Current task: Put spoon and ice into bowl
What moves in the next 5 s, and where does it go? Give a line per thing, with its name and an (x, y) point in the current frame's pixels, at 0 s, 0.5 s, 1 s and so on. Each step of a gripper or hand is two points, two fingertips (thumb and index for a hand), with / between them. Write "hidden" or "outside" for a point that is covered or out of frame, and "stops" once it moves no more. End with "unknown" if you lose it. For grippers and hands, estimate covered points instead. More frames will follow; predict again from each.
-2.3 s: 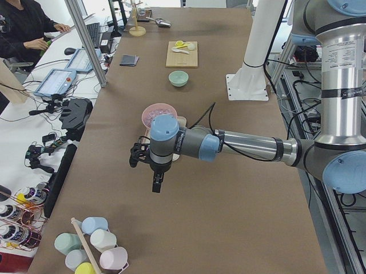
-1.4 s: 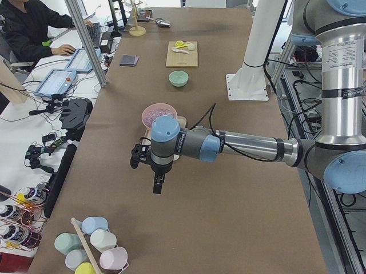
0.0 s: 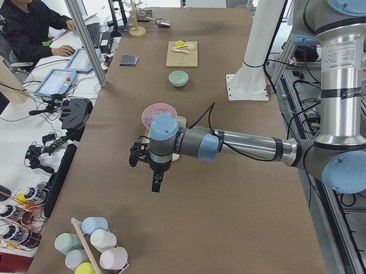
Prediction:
hand on the right: (70, 29)/(74, 30) (70, 33)/(74, 35) (70, 36)/(74, 38) stops
robot's left gripper: (156, 190)/(161, 170) (156, 190)/(160, 170) (153, 184)/(158, 165) (142, 157)/(148, 140) (141, 133)/(148, 117) (148, 121)/(154, 107) (158, 114)/(163, 102) (161, 116)/(165, 107) (162, 116)/(165, 109) (163, 118)/(166, 111) (163, 120)/(166, 113)
robot's right gripper: (185, 5)/(185, 0) (185, 5)/(185, 0) (185, 5)/(185, 0) (185, 5)/(185, 0) (182, 4)/outside (179, 5)/outside (179, 6)/(178, 2) (177, 8)/(177, 4) stops

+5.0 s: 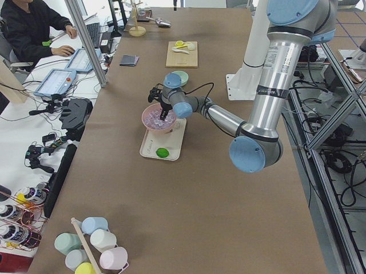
clear ice cube: (164, 120) (164, 120) (164, 120) (164, 120) (164, 120) (162, 118) (159, 113) (156, 108) (159, 100) (167, 90) (174, 80)
hand on the right: (70, 36)/(74, 38) (70, 36)/(74, 38) (70, 36)/(74, 38) (70, 36)/(74, 38) (70, 36)/(74, 38) (71, 36)/(74, 38) (72, 36)/(76, 39) (74, 36)/(77, 40) (67, 29)/(70, 31) (55, 15)/(56, 16) (42, 2)/(42, 0)
robot's left gripper: (163, 120)/(166, 113) (164, 121)/(166, 116) (164, 121)/(167, 116) (164, 120)/(166, 115) (164, 121)/(166, 117) (165, 121)/(166, 118) (165, 118)/(166, 115) (158, 112)/(159, 108) (153, 94)/(154, 90) (162, 82)/(162, 78) (172, 79)/(172, 76)
robot's right gripper: (176, 10)/(176, 6) (176, 10)/(176, 6) (176, 10)/(176, 6) (176, 10)/(177, 6) (176, 10)/(177, 6) (176, 10)/(176, 6) (176, 9)/(176, 5) (176, 10)/(176, 6) (175, 24)/(176, 19) (178, 37)/(179, 32) (178, 44)/(180, 39)

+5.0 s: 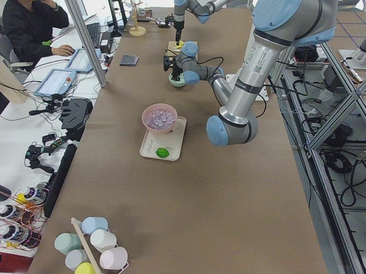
white spoon: (180, 50) (180, 50) (180, 50) (180, 50) (180, 50) (180, 50) (179, 49) (178, 47) (176, 44) hidden hidden
hand on the left: (70, 49)/(75, 50) (70, 49)/(75, 50) (70, 48)/(75, 50) (69, 48)/(73, 50) (68, 48)/(72, 50) (48, 39)/(52, 45) (46, 42)/(50, 46) (46, 41)/(50, 46) (47, 38)/(50, 46) (48, 38)/(52, 43) (48, 38)/(53, 40)
hand on the right: (42, 2)/(42, 0) (42, 2)/(41, 0) (41, 2)/(40, 0) (40, 2)/(38, 0) (38, 2)/(37, 0) (34, 20)/(33, 25) (43, 34)/(44, 38) (46, 38)/(48, 40) (46, 38)/(48, 40) (50, 31)/(53, 33) (54, 23)/(58, 26)
robot's left gripper: (172, 79)/(172, 76) (175, 78)/(175, 75) (175, 78)/(175, 74) (175, 77)/(175, 74) (175, 77)/(175, 73) (175, 75)/(175, 72) (177, 75)/(177, 72) (177, 75)/(177, 72) (176, 77)/(176, 73) (176, 76)/(176, 65) (161, 77)/(164, 66)
robot's right gripper: (178, 44)/(180, 39) (180, 49)/(181, 44) (180, 52)/(181, 47) (180, 52)/(181, 48) (181, 52)/(181, 49) (181, 52)/(182, 50) (180, 48)/(180, 46) (177, 45)/(178, 44) (177, 45)/(177, 44) (178, 50)/(178, 49) (183, 60)/(183, 59)

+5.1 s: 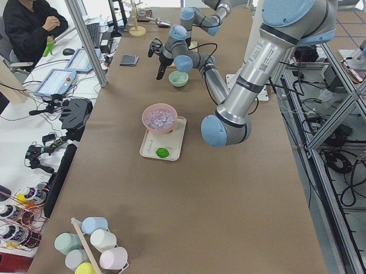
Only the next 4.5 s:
robot's left gripper: (158, 79)/(162, 67) (156, 81)/(159, 70) (155, 84)/(159, 72) (152, 87)/(156, 76) (143, 99)/(150, 88) (137, 130)/(145, 116) (143, 163)/(150, 146) (147, 170)/(152, 152) (153, 182)/(156, 163) (158, 188)/(160, 168)
robot's right gripper: (183, 63)/(184, 62) (185, 73)/(185, 72) (185, 76)/(185, 74) (178, 66)/(179, 61) (170, 41)/(168, 36) (174, 18)/(171, 12) (179, 10)/(177, 4) (183, 7)/(182, 2) stops

